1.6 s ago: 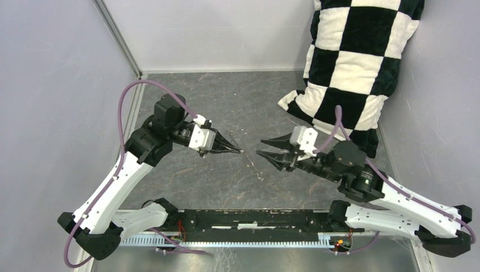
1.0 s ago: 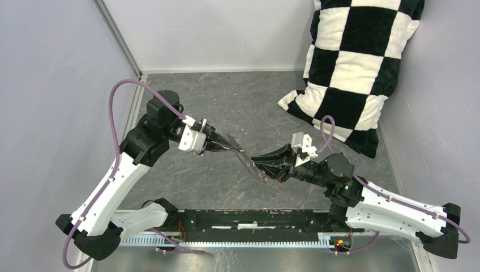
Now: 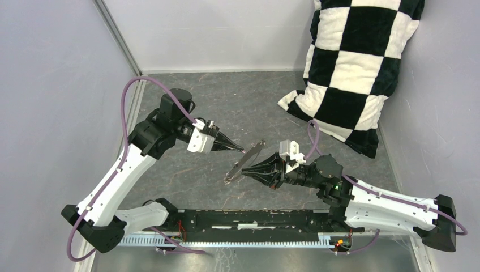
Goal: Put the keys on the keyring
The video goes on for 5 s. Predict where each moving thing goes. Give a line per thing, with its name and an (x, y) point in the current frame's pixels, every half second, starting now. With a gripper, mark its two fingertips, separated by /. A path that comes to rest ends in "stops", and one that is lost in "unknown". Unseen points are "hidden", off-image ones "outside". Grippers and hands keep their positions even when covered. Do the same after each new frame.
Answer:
robot's right gripper: (242, 171)/(242, 171) (242, 170)/(243, 169) (241, 169)/(241, 168) (241, 166)/(241, 166) (248, 161)/(249, 157) (249, 159)/(251, 151) (249, 156)/(252, 147) (251, 154)/(254, 147) (255, 156)/(258, 146) (262, 154)/(265, 145) (260, 154)/(263, 145)

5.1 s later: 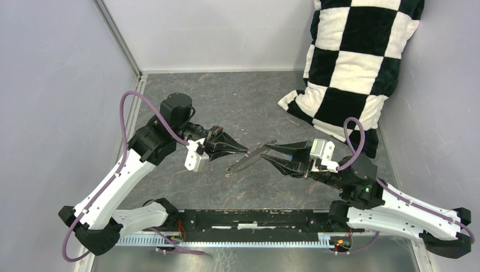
large flat metal keyring: (250, 159) (246, 158) (246, 157) (253, 152) (242, 161) (235, 167) stops
robot's left gripper: (248, 152)/(248, 152) (248, 151)/(248, 151) (248, 150)/(248, 150) (250, 146)/(250, 146) (242, 153)/(242, 153) (236, 157)/(236, 157) (236, 158)/(236, 158) (235, 158)/(235, 158) (236, 157)/(236, 157) (236, 156)/(235, 163) (237, 153)/(236, 161)
robot's right gripper: (261, 153)/(264, 145) (262, 152)/(265, 144) (260, 152)/(263, 144) (257, 151)/(261, 143) (244, 154)/(246, 143) (239, 162)/(239, 155) (237, 156)/(238, 152) (237, 155)/(237, 153) stops

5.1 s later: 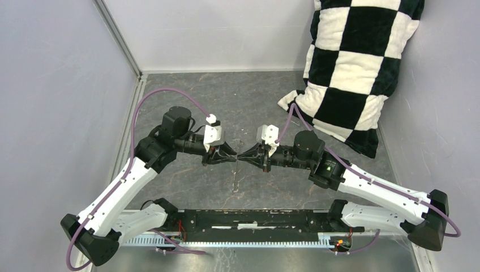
robot's left gripper: (237, 155)/(237, 159) (237, 155)/(237, 160) (237, 158)/(237, 158) (237, 161)/(237, 161) (234, 164)/(234, 164) stops
robot's right gripper: (238, 156)/(238, 156) (237, 156)/(237, 156) (237, 156)/(237, 156) (248, 149)/(254, 136) (280, 145)/(289, 140) (283, 151)/(293, 149) (284, 148)/(290, 147) (278, 151)/(282, 150) (277, 148)/(283, 145) (284, 155)/(289, 152) (285, 155)/(289, 153)

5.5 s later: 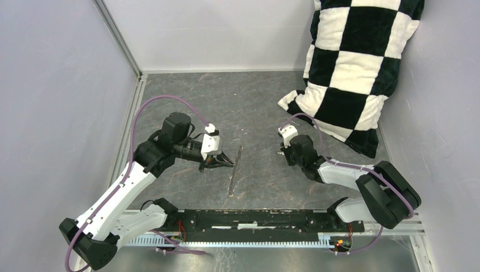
robot's right gripper: (286, 153)/(287, 152) (284, 150)/(284, 150) (282, 152)/(286, 149) (284, 150)/(285, 149) (282, 147)/(282, 147) (282, 150)/(288, 147) (282, 150)/(288, 147) (283, 148)/(284, 147) (276, 145)/(276, 145) (280, 151)/(288, 147) (281, 149)/(286, 146)

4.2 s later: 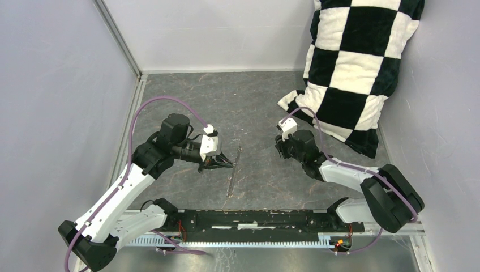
robot's right gripper: (276, 145)/(282, 142) (281, 151)/(288, 147) (281, 148)/(286, 146) (282, 147)/(284, 146) (278, 143)/(278, 143) (279, 148)/(287, 143) (280, 148)/(287, 145) (280, 146)/(283, 145) (279, 146)/(279, 146) (268, 149)/(268, 149) (267, 152)/(274, 146)

